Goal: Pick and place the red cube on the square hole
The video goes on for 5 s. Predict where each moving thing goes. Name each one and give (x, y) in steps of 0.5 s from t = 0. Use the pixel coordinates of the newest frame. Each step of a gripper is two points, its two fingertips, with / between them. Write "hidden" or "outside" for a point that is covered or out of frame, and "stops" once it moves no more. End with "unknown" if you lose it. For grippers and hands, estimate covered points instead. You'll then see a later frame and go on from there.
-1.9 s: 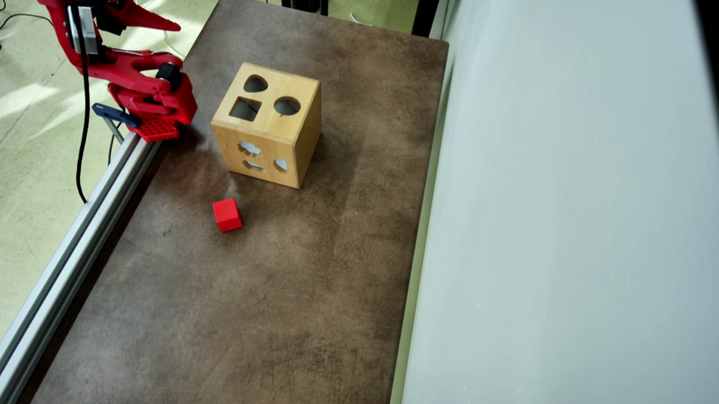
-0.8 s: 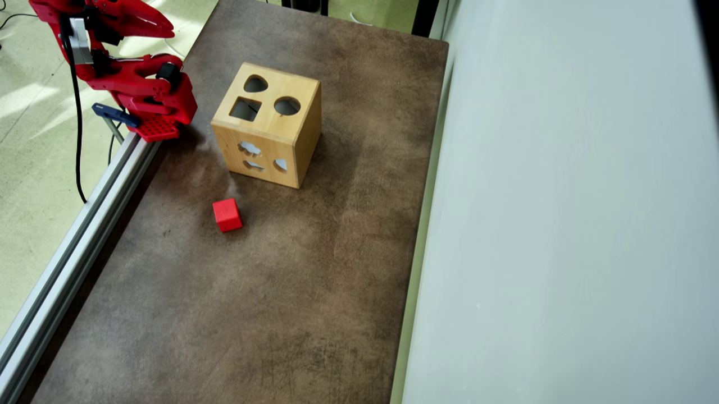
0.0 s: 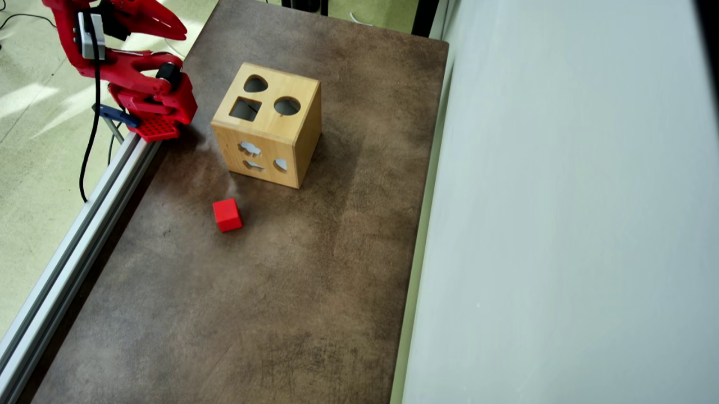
gripper: (194, 38)/(193, 40) (201, 64)/(199, 64) (189, 119)/(186, 118) (201, 146)/(198, 145) (206, 165)/(202, 164) (206, 165)/(202, 164) (206, 165)/(202, 165) (197, 169)/(167, 165) (195, 170)/(159, 164) (203, 181)/(166, 173) (217, 184)/(180, 181)

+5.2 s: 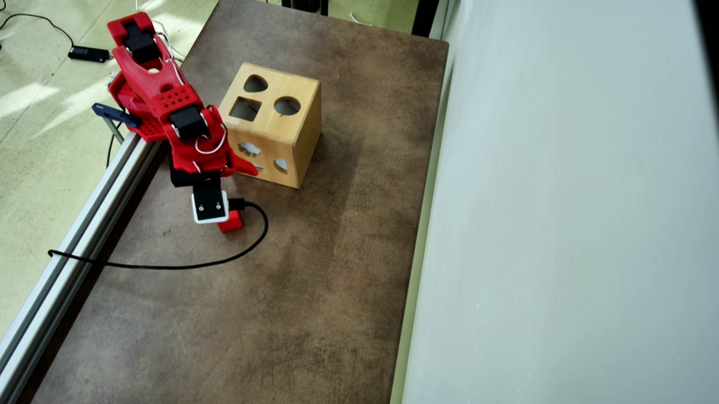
gripper: (217, 184)/(180, 185) (224, 199)/(189, 211) (217, 213)/(182, 223) (220, 218)/(185, 228) (218, 214)/(184, 224) stops

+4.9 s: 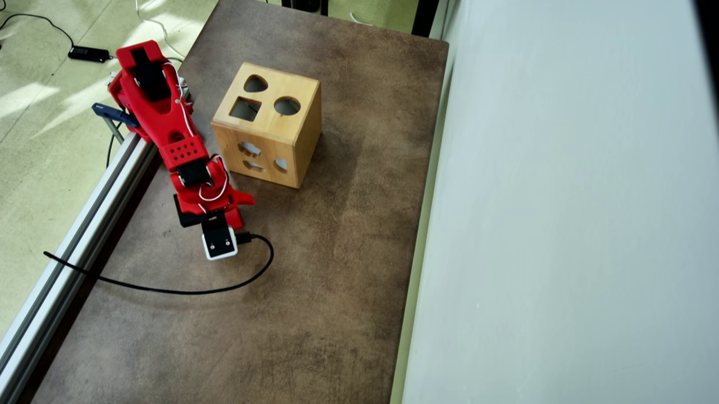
red cube: (228, 214) (229, 214) (228, 215) (224, 217) (224, 217) (207, 187) (204, 162) (202, 136) (211, 103) (240, 66) (245, 68)
gripper: (219, 215)/(184, 221) (219, 215)/(195, 219) (219, 215)/(195, 218) (219, 215)/(203, 217) (219, 215)/(204, 217) (204, 184)/(188, 184) (192, 161)/(177, 158) (178, 131)/(168, 129) (206, 102)/(196, 102) (235, 68)/(224, 70) (239, 69)/(228, 70)

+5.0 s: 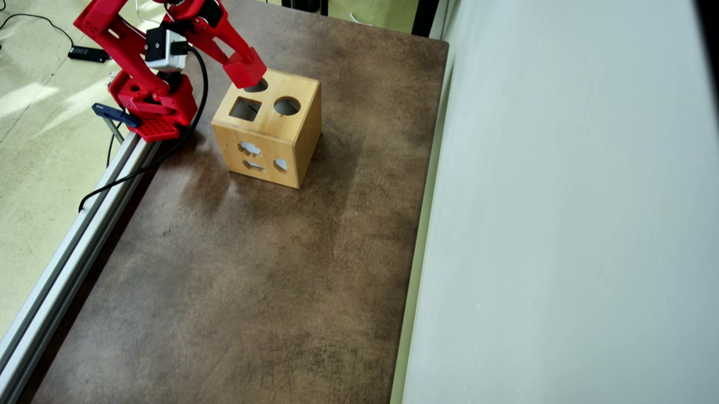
red cube: (245, 68) (243, 75) (241, 82) (239, 88) (239, 92) (239, 95) (239, 98) (240, 99) stops
gripper: (239, 69)/(228, 70) (237, 79)/(225, 78) (236, 83)/(223, 81) (232, 90)/(220, 87) (232, 92)/(220, 89) (232, 93)/(220, 89) (233, 95)/(221, 91) stops

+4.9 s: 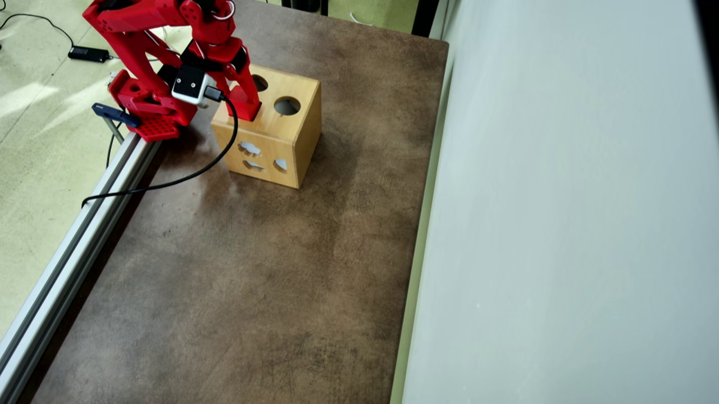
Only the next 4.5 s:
gripper: (237, 99)/(224, 94) (238, 100)/(224, 95) (238, 102)/(224, 97) (238, 102)/(224, 97) (238, 102)/(224, 97) (238, 102)/(224, 97) (238, 102)/(224, 97) (237, 101)/(224, 95) (234, 93)/(190, 77) (233, 91)/(185, 74)

